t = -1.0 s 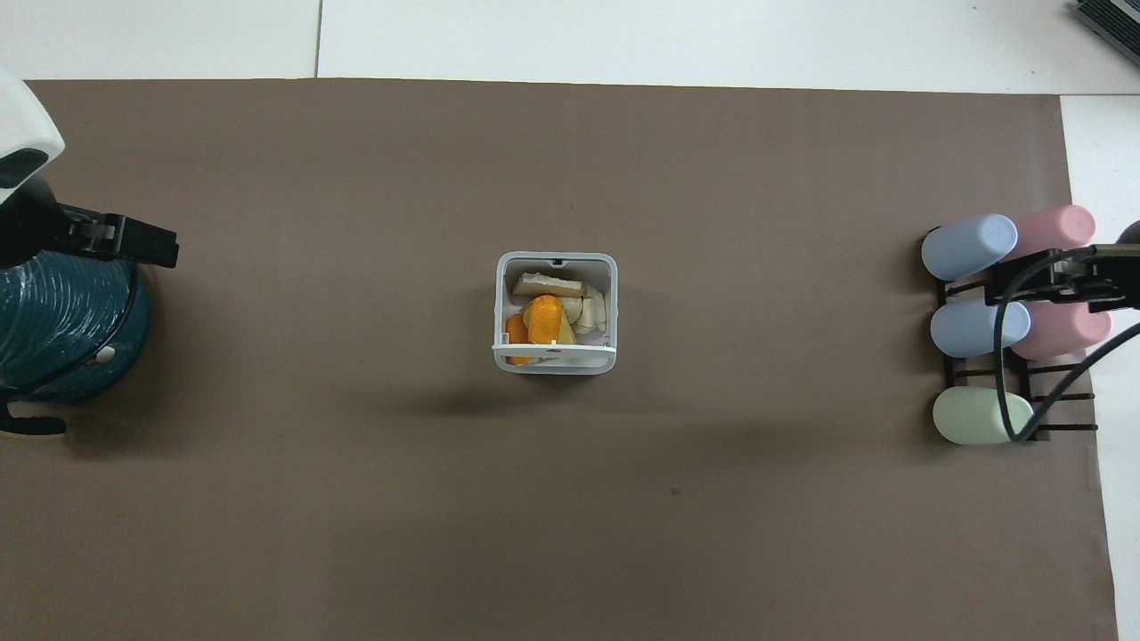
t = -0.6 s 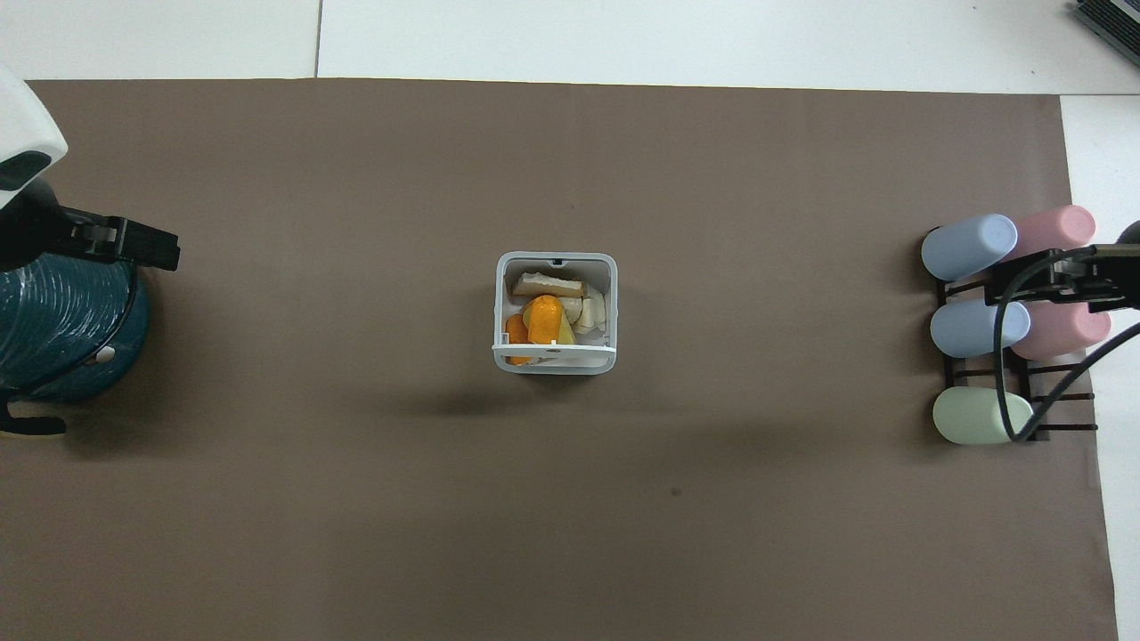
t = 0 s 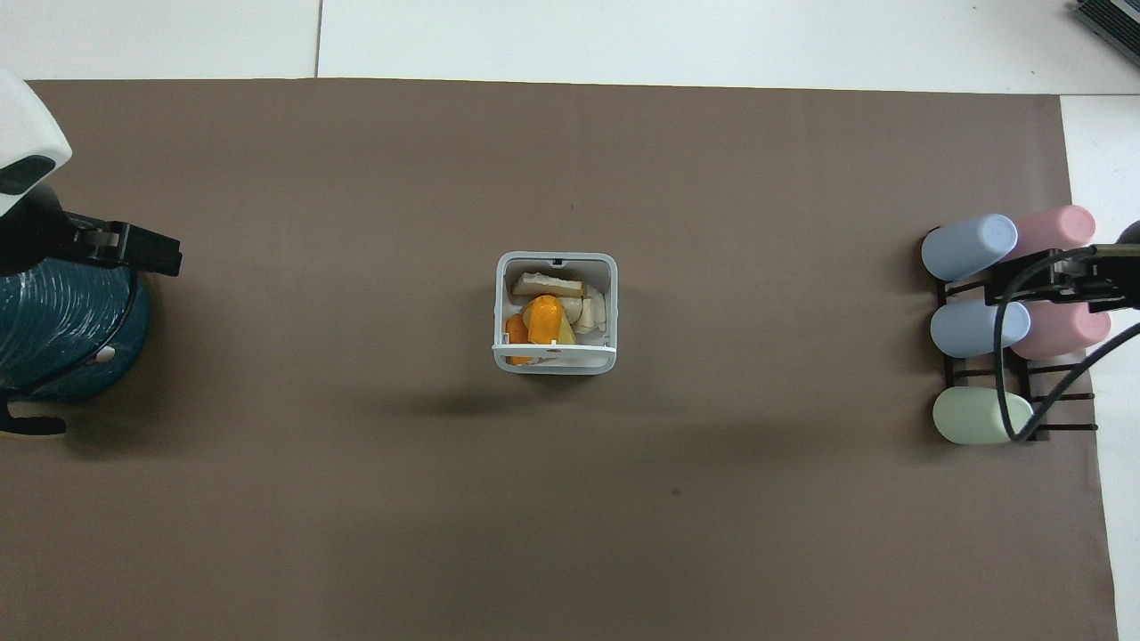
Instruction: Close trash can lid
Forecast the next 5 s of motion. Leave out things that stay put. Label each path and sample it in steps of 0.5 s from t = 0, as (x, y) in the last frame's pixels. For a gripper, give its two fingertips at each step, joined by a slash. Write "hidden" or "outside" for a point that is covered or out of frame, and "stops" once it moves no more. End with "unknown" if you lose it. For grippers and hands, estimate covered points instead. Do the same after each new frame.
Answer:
white trash can lid: (554, 354) (554, 354) (554, 354) (554, 354) (554, 354) (554, 354) (554, 354) (555, 351) (556, 338) (556, 321) (556, 313)
robot's left gripper: (164, 258)/(62, 246) (171, 267)/(71, 255) (172, 268)/(72, 256) (183, 279)/(84, 266) (300, 310)/(219, 310) (408, 381)/(399, 382) (485, 394)/(484, 394) (542, 358)/(541, 359) (552, 320)/(551, 320) (552, 290)/(551, 290) (540, 272)/(539, 273)

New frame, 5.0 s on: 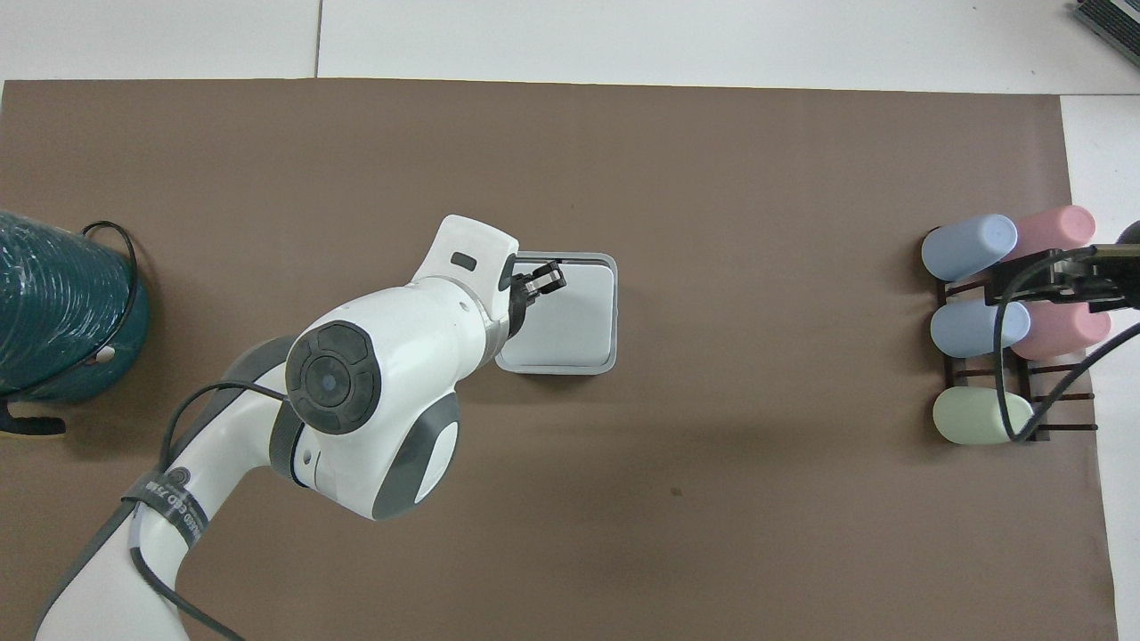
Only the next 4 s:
robot's left gripper: (540, 272)/(539, 273) (547, 271)/(546, 272) (548, 269)/(547, 269) (551, 263)/(551, 264) (554, 268)/(553, 269) (517, 291)/(516, 292) (310, 302)/(309, 302) (166, 295)/(161, 295) (192, 282)/(109, 276)

